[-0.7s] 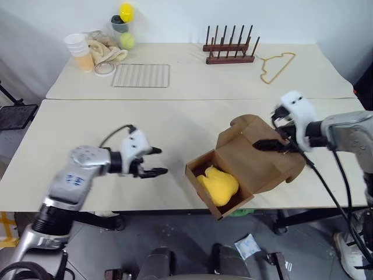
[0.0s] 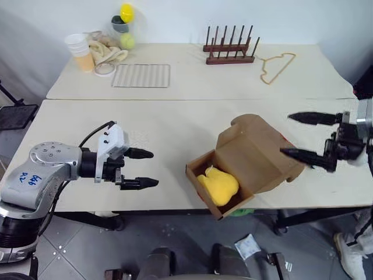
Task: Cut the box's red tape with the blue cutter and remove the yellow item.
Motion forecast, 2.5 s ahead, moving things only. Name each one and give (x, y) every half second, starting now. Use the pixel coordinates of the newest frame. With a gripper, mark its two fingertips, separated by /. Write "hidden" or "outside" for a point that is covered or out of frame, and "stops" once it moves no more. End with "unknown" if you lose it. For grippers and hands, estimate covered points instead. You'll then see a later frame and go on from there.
brown cardboard box: (244, 164) (245, 164) (245, 156) (245, 145) (237, 148) (226, 158)
yellow plush toy: (219, 185) (219, 185) (222, 177) (226, 167) (204, 139) (164, 108)
left gripper: (154, 155)/(159, 182) (206, 148)/(209, 175) (222, 153)/(223, 173) (228, 156)/(227, 164) (203, 132)/(203, 137) (157, 101)/(160, 106)
right gripper: (287, 116)/(280, 150) (297, 142)/(293, 183) (292, 141)/(287, 182) (287, 141)/(282, 181) (278, 139)/(271, 178) (265, 135)/(256, 173)

